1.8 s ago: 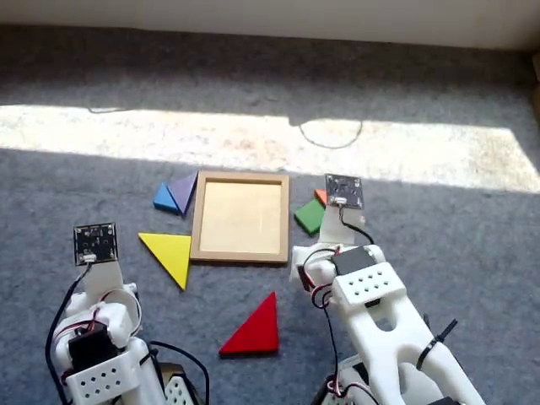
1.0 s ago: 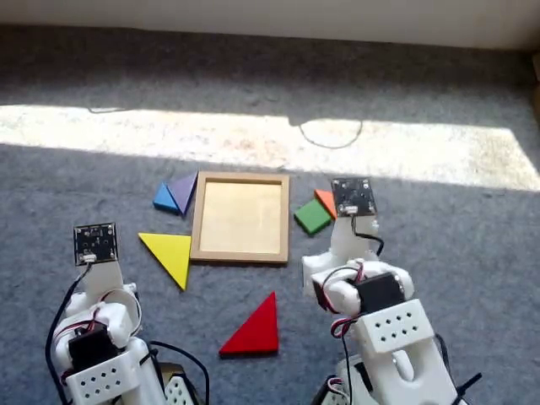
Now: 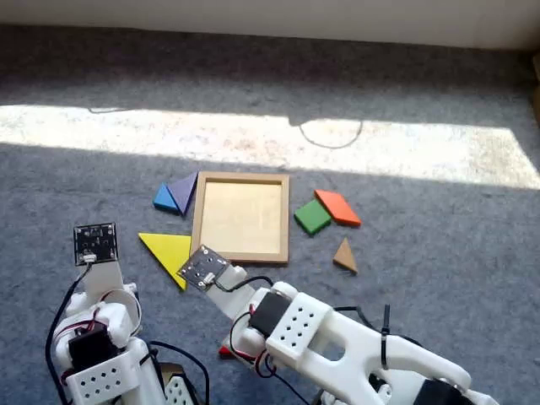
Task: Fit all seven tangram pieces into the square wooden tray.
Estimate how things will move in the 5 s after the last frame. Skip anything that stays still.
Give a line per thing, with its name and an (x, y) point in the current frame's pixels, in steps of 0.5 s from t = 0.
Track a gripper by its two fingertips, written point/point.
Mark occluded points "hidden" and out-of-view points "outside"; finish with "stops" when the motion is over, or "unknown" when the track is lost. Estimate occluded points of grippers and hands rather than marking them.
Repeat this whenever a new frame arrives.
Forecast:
large red triangle: (257, 332) (258, 322) (259, 311) (259, 305) (261, 301) (263, 294) (263, 294) hidden (263, 294) (275, 285) (283, 278)
right gripper: (256, 341)/(263, 333) (270, 325)/(278, 318) (284, 308)/(292, 303) (280, 308)/(289, 303) (273, 312)/(282, 307) (292, 297)/(301, 293) (296, 296)/(306, 294) (261, 297)/(271, 294) (245, 310)/(255, 306) (273, 305)/(282, 301) (289, 290)/(300, 286)

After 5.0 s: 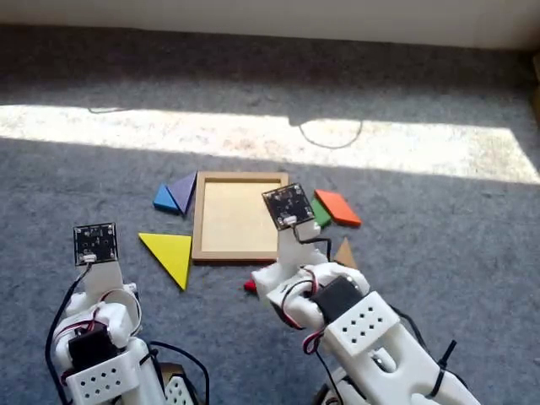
large red triangle: (283, 278) (283, 278) (304, 274) hidden (306, 272) hidden (324, 277) stops
right gripper: (289, 290)/(300, 286) (260, 292)/(270, 289) (271, 301)/(281, 298) (275, 280)/(285, 277) (278, 276)/(288, 275) (294, 290)/(304, 288) (316, 314)/(326, 311) (319, 296)/(337, 292) (317, 289)/(342, 282) (310, 288)/(342, 277) (303, 288)/(342, 273)

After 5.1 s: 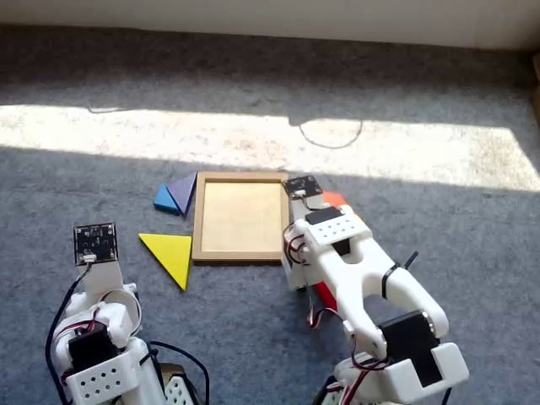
large red triangle: (327, 278) (327, 278) (327, 278) (327, 278) (326, 277) (321, 276) (318, 275) stops
right gripper: (302, 288)/(342, 272) (299, 273)/(342, 261) (298, 284)/(340, 268) (300, 283)/(340, 269) (301, 286)/(340, 271) (302, 284)/(339, 271) (300, 279)/(339, 267) (301, 279)/(341, 267) (296, 294)/(334, 281) (295, 290)/(334, 276) (293, 286)/(334, 271)

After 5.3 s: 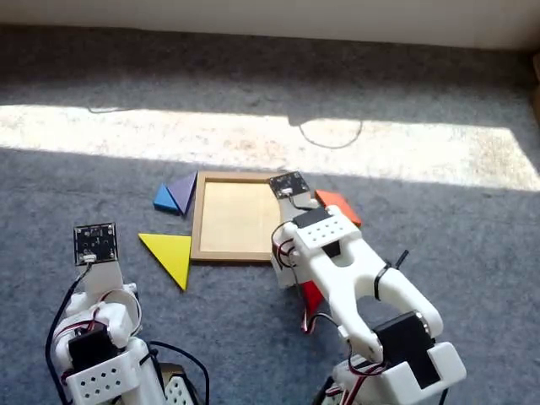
large red triangle: (315, 278) (316, 275) (317, 271) (315, 276) (311, 279) (296, 264) (280, 245) (246, 227) (221, 215) (229, 213) (231, 213)
right gripper: (292, 285)/(332, 270) (296, 284)/(335, 269) (300, 283)/(338, 268) (300, 281)/(338, 269) (300, 286)/(320, 279) (289, 273)/(304, 268) (276, 255)/(289, 251) (243, 238)/(254, 235) (213, 224)/(229, 222) (216, 217)/(243, 214) (233, 213)/(257, 207)

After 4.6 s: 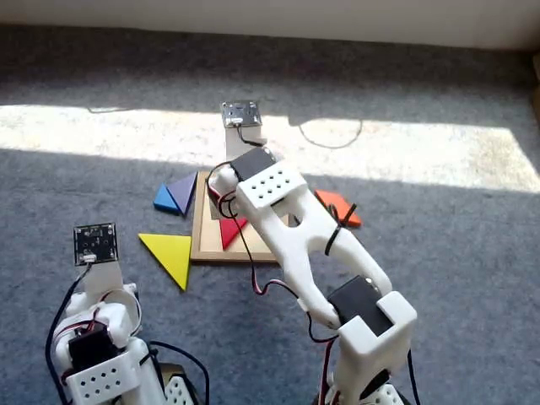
large red triangle: (231, 213) (231, 213) (231, 213) (224, 214) (216, 214) stops
large yellow triangle: (171, 254) (171, 254) (171, 254) (171, 254) (171, 254) (171, 254) (171, 254) (171, 254) (171, 254) (171, 254) (154, 247)
left gripper: (123, 302)/(133, 300) (123, 302)/(133, 300) (123, 302)/(133, 300) (123, 302)/(133, 300) (123, 302)/(133, 300) (123, 301)/(133, 299) (114, 290)/(125, 291) (114, 290)/(126, 292) (131, 282)/(156, 287) (153, 272)/(193, 279) (119, 271)/(150, 271)
right gripper: (219, 216)/(247, 213) (236, 212)/(259, 206) (256, 222)/(269, 217) (261, 233)/(273, 228) (266, 243)/(278, 239) (327, 273)/(339, 271) (346, 289)/(357, 287) (346, 290)/(357, 289) stops

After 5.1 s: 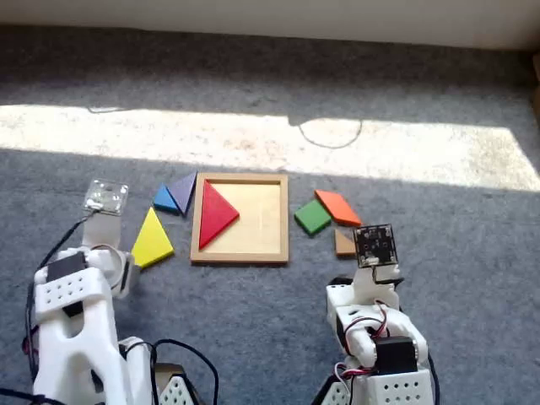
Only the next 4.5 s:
large yellow triangle: (149, 245) (149, 245) (149, 245) (149, 245) (150, 245) (153, 249) (158, 252) (165, 245) (171, 239) (172, 223)
left gripper: (111, 271)/(139, 269) (112, 248)/(155, 251) (126, 239)/(171, 248) (130, 241)/(177, 250) (134, 239)/(175, 250) (138, 238)/(172, 252) (143, 245)/(174, 260) (149, 252)/(172, 263) (155, 259)/(170, 266) (157, 249)/(168, 254)

